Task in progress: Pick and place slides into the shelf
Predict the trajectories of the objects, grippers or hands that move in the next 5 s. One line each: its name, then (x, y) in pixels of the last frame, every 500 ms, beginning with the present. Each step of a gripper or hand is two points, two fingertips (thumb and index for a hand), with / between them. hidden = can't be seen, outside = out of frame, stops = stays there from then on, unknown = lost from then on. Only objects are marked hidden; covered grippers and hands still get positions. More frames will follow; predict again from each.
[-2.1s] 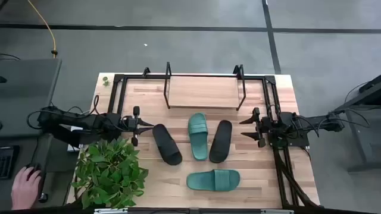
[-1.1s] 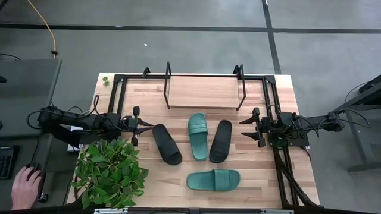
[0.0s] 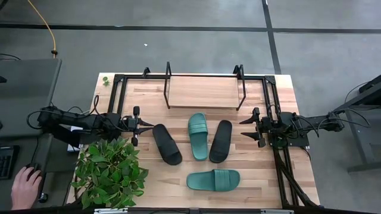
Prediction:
human hand: (12, 189)/(25, 167) (12, 189)/(24, 166) (11, 188)/(23, 166) (7, 187)/(20, 169) (2, 185)/(15, 174) outside outside outside outside outside outside

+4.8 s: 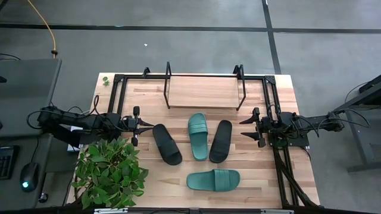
robot's left gripper: (154, 127)/(154, 128) (154, 127)/(154, 128) (154, 127)/(154, 128) (154, 127)/(154, 128) (154, 127)/(154, 128) (154, 126)/(154, 128) (154, 125)/(154, 126) (153, 124)/(153, 126) (152, 119)/(150, 127) (159, 118)/(158, 125) (163, 120)/(162, 127)

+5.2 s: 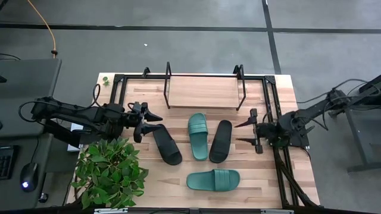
robot's right gripper: (235, 139)/(234, 128) (229, 149)/(229, 139) (228, 155)/(229, 145) (229, 170)/(228, 161) (230, 177)/(229, 168) (232, 182)/(230, 173) (232, 182)/(230, 173) (228, 178)/(227, 170) (224, 176)/(224, 167) (223, 173)/(223, 171) (222, 170)/(222, 170)

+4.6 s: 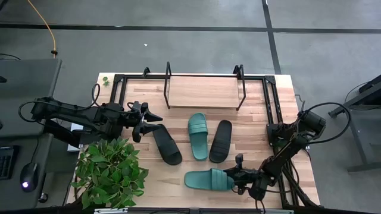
teal slide sandal: (210, 180) (209, 175) (208, 170) (207, 166) (200, 150) (196, 139) (194, 140) (191, 140) (188, 138) (186, 137) (186, 136)
robot's left gripper: (163, 120)/(162, 127) (163, 120)/(162, 127) (162, 123)/(160, 131) (162, 122)/(160, 132) (159, 126)/(157, 135) (162, 125)/(160, 135) (169, 126)/(167, 136) (170, 129)/(167, 140) stops
robot's right gripper: (223, 172)/(223, 172) (221, 169)/(221, 169) (222, 167)/(222, 167) (223, 154)/(223, 154) (223, 130)/(223, 130) (212, 125)/(212, 125) (212, 127)/(212, 127) (207, 126)/(207, 126) (202, 125)/(202, 125) (199, 125)/(199, 125) (199, 124)/(199, 124)

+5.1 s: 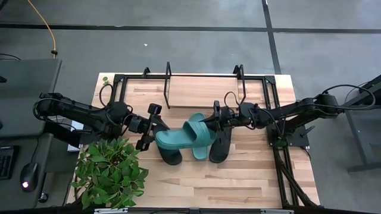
teal slide sandal: (186, 136) (186, 135) (186, 135) (187, 135) (188, 133) (191, 129) (190, 126) (184, 122) (180, 114) (185, 109) (192, 96)
robot's left gripper: (170, 130)/(166, 141) (169, 132)/(165, 142) (174, 134)/(170, 143) (174, 138)/(173, 141) (174, 138)/(173, 141) (178, 133)/(177, 136) (179, 133)/(179, 136) (176, 134)/(176, 136) (175, 129)/(175, 131) (182, 128)/(182, 129) (192, 110)/(191, 112)
robot's right gripper: (199, 123)/(199, 123) (199, 121)/(199, 121) (199, 121)/(199, 121) (199, 121)/(199, 121) (199, 122)/(199, 119) (204, 112)/(206, 107) (212, 107)/(214, 101) (216, 107)/(218, 102) stops

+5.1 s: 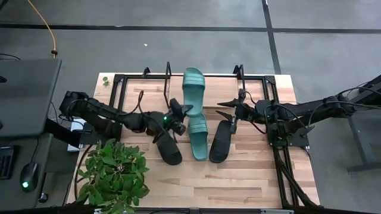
teal slide sandal: (193, 92) (199, 87) (210, 89) (221, 91) (224, 87) (225, 87) (227, 87) (228, 86) (228, 86) (228, 87) (228, 90)
human hand: outside outside outside outside outside (184, 209)/(193, 210) (187, 207)/(200, 211) (188, 205)/(206, 212) (188, 204)/(208, 210) stops
robot's left gripper: (193, 107)/(192, 108) (198, 101)/(197, 102) (208, 101)/(207, 103) (220, 103)/(219, 105) (224, 100)/(223, 102) (223, 96)/(223, 98) (228, 96)/(227, 98) (229, 96)/(229, 98) (229, 94)/(228, 96) (229, 94)/(228, 96) (230, 95)/(229, 101)
robot's right gripper: (216, 110)/(217, 105) (219, 113)/(220, 106) (219, 114)/(221, 108) (219, 114)/(221, 108) (219, 118)/(221, 112) stops

